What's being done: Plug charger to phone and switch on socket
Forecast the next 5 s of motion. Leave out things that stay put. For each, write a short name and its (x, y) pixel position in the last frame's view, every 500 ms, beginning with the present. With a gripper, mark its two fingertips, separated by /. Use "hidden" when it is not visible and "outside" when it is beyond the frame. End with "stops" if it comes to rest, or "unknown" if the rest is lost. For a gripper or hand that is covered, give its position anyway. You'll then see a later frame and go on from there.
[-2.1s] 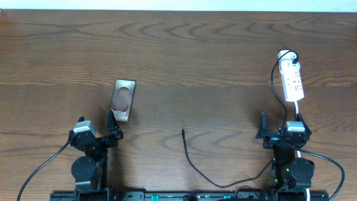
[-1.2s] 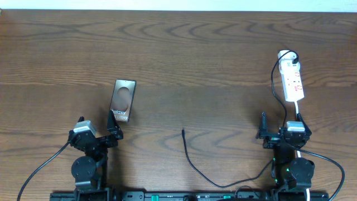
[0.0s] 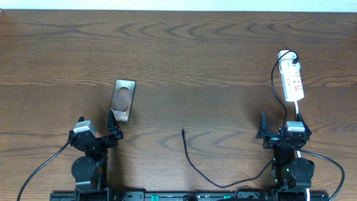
robot's left gripper: (84, 118)/(111, 113) (84, 118)/(111, 113) (84, 118)/(111, 113) (84, 118)/(111, 113) (80, 117)/(108, 111) (80, 85)/(110, 83) (77, 53)/(108, 52) (85, 67)/(114, 67) (85, 67)/(115, 67) (96, 75)/(125, 76) (102, 88)/(128, 88)

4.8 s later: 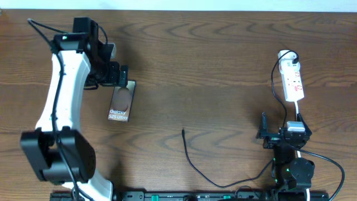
robot's left gripper: (100, 83)/(127, 84) (105, 91)/(130, 91) (108, 98)/(132, 98) (109, 97)/(133, 97) (110, 96)/(134, 97) (111, 100)/(134, 102) (111, 100)/(134, 102) (110, 100)/(133, 103) (110, 101)/(133, 104) (116, 98)/(139, 102) (116, 99)/(139, 104)

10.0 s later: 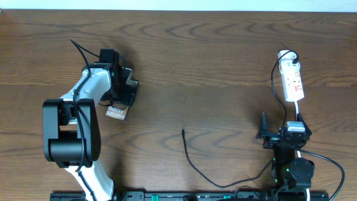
Galaxy smartphone: (122, 99) (122, 99) (122, 99) (122, 99) (122, 98) (121, 93) (135, 89) (154, 71) (163, 61) (165, 55) (163, 55)
robot's left gripper: (114, 98)/(132, 102) (114, 98)/(132, 102) (114, 98)/(132, 102) (114, 98)/(132, 102) (114, 98)/(132, 102) (113, 92)/(131, 96) (129, 89)/(145, 89) (151, 76)/(162, 67) (162, 69)/(165, 52) (166, 64)/(165, 42) (162, 65)/(160, 42)

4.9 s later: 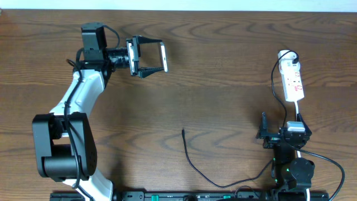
Galaxy smartphone: (163, 56) (162, 52) (160, 48) (160, 48) (160, 48) (160, 47) (160, 46) (160, 46) (160, 46) (160, 46) (157, 45)
robot's left gripper: (163, 65)/(161, 42) (161, 58)/(158, 35) (161, 57)/(158, 34) (161, 56)/(158, 33) (161, 56)/(158, 33) (161, 56)/(158, 33) (161, 56)/(157, 32) (161, 56)/(157, 32) (161, 56)/(157, 32) (160, 54)/(158, 33) (157, 54)/(157, 37)

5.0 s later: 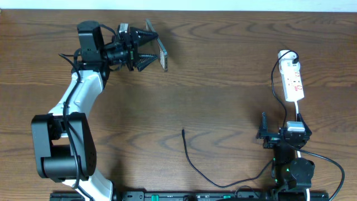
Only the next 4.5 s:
Galaxy smartphone: (157, 45) (154, 47) (151, 50) (149, 49) (157, 50) (168, 53) (178, 55) (180, 55) (182, 55) (183, 55)
robot's left gripper: (157, 54)/(157, 37) (153, 58)/(155, 41) (150, 57)/(153, 40) (148, 57)/(150, 39) (153, 58)/(155, 39) (165, 61)/(168, 43) (177, 65)/(182, 47) (181, 66)/(185, 48) (182, 67)/(186, 48) (183, 67)/(187, 49)
robot's right gripper: (264, 113)/(296, 114) (264, 113)/(296, 114) (260, 108)/(290, 108) (236, 71)/(259, 64) (190, 69)/(205, 55) (180, 76)/(194, 63) (183, 72)/(196, 63) (175, 74)/(191, 66) (177, 72)/(193, 65) (179, 72)/(191, 67)

